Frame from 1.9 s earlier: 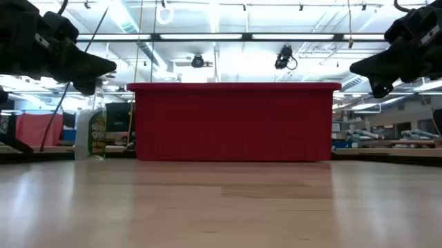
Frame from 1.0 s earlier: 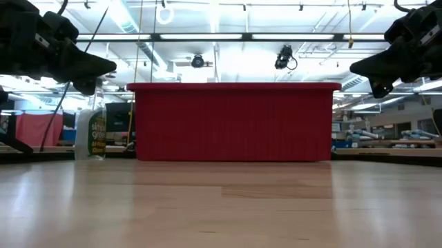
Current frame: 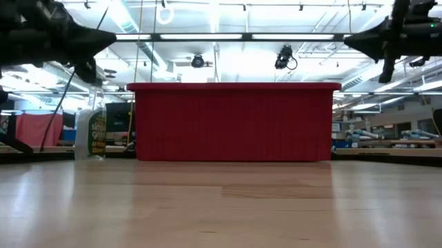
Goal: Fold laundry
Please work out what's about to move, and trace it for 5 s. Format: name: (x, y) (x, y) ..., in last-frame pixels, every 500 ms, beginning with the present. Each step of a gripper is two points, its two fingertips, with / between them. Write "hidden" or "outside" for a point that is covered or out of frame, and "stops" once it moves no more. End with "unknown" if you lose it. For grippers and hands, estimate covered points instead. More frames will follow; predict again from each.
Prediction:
dark blue shorts: hidden hidden hidden hidden hidden hidden hidden (238, 102) (234, 73) (234, 51) (234, 47)
robot's left gripper: (116, 38)/(115, 37) (126, 25)/(126, 23) outside (166, 43)/(171, 34) (172, 81)/(179, 73) (183, 89)/(189, 83) (184, 87)/(189, 81) (193, 75)/(197, 69) (212, 22)/(215, 10) (215, 20)/(221, 5) (219, 22)/(220, 20)
robot's right gripper: (343, 42)/(343, 44) (322, 67)/(322, 70) (276, 38)/(277, 41) (259, 65)/(261, 67) (249, 78)/(260, 90) (231, 95)/(241, 106) (233, 112)/(235, 114) (236, 60)/(236, 61) outside outside outside

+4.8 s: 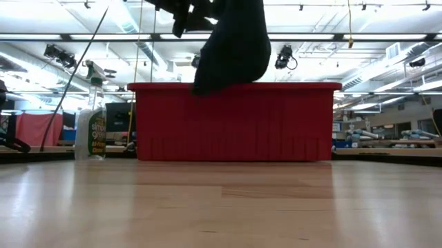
dark blue shorts: (235, 40) (234, 58) (232, 75) (239, 94) (281, 119) (331, 143) (332, 142) (335, 142) (331, 147) (314, 146) (298, 148)
robot's left gripper: (218, 27)/(223, 18) (219, 15)/(219, 15) outside (163, 9)/(163, 9) (119, 49)/(119, 49) (131, 85)/(130, 82) (254, 109)/(264, 98) (288, 113)/(292, 96) (284, 115)/(284, 113) (253, 108)/(253, 107) (230, 113)/(231, 113)
robot's right gripper: outside outside outside (263, 24)/(263, 25) (315, 32)/(315, 34) (366, 29)/(375, 61) outside/(441, 70) outside outside outside outside

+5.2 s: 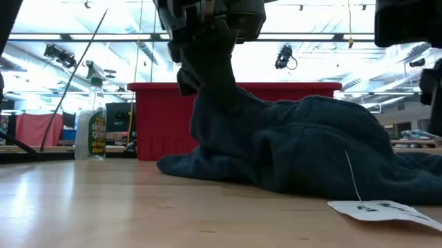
dark blue shorts: (298, 147) (298, 147) (298, 148) (294, 153) (291, 154) (290, 154) (290, 157) (282, 126) (263, 95) (237, 90) (232, 120)
robot's left gripper: (235, 111)/(235, 111) (237, 111)/(238, 110) (235, 111)/(236, 109) (217, 119)/(218, 118) (206, 124)/(207, 123) (204, 125)/(205, 124) (205, 126)/(205, 124) (186, 120)/(186, 119) (194, 20)/(194, 18) (192, 3)/(192, 2) (158, 101)/(159, 97)
robot's right gripper: outside/(434, 131) (438, 92)/(431, 129) (427, 104)/(422, 141) (407, 136)/(408, 155) (376, 141)/(382, 153) (382, 154)/(389, 168) (391, 181)/(392, 191) (369, 114)/(369, 116) (310, 9)/(310, 10) (282, 2)/(282, 3) (368, 117)/(368, 120)

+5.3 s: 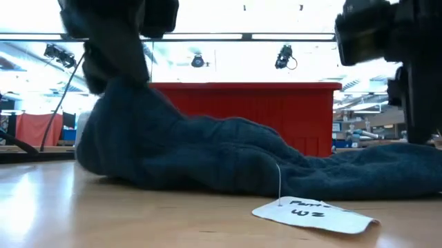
dark blue shorts: (238, 153) (250, 157) (261, 160) (266, 163) (261, 162) (253, 163) (249, 169) stops
robot's left gripper: (146, 94)/(147, 77) (166, 101)/(171, 85) (156, 91)/(152, 50) (107, 129)/(98, 105) (134, 186)/(135, 186) (157, 124)/(159, 120) (191, 91)/(181, 76) (228, 77)/(217, 32) (260, 68)/(254, 22) (264, 113)/(248, 70) (230, 135)/(200, 117)
robot's right gripper: (418, 127)/(414, 141) (351, 139)/(358, 149) (394, 95)/(384, 120) (348, 125)/(347, 138) (350, 174)/(357, 174) (365, 166)/(372, 168) (348, 139)/(350, 141) (355, 132)/(360, 141) (346, 75)/(343, 91) (385, 80)/(372, 97) (390, 97)/(379, 114)

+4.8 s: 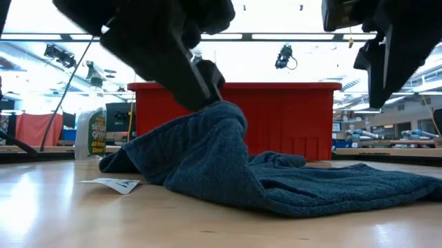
dark blue shorts: (249, 169) (249, 172) (247, 173) (238, 173) (239, 189) (237, 173) (224, 136) (198, 128) (145, 100) (62, 138) (91, 150)
robot's left gripper: (228, 125)/(202, 103) (257, 128)/(232, 114) (230, 143)/(218, 134) (157, 108)/(154, 106) (148, 127)/(146, 125) (112, 80)/(111, 79) (150, 68)/(150, 67) (128, 70)/(129, 70) (34, 32)/(34, 32) (35, 87)/(35, 87) (54, 118)/(54, 118)
robot's right gripper: (390, 91)/(376, 107) (400, 95)/(387, 114) (416, 93)/(401, 113) outside outside outside (330, 92)/(330, 92) (308, 80)/(308, 81) (294, 43)/(294, 43) (205, 138)/(205, 138) (223, 167)/(224, 168)

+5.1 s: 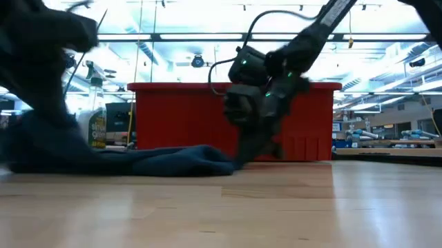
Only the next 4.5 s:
dark blue shorts: (97, 153) (212, 151) (229, 148) (207, 157) (207, 158) (207, 158) (207, 158) (213, 162) (242, 168) (271, 173)
robot's left gripper: (67, 128)/(68, 128) (149, 98)/(150, 97) (159, 125)/(160, 125) (161, 134)/(166, 132) (154, 133)/(169, 129) (176, 103)/(182, 95) (181, 136)/(189, 137) (167, 125)/(176, 125) (162, 128)/(173, 123) (176, 167)/(181, 166)
robot's right gripper: (240, 167)/(240, 167) (391, 140)/(391, 140) (314, 140)/(314, 141) (295, 157)/(300, 161) (278, 127)/(291, 137) (284, 140)/(284, 147) (283, 177)/(284, 180) (282, 175)/(284, 178) (287, 155)/(288, 156) (342, 158)/(344, 168)

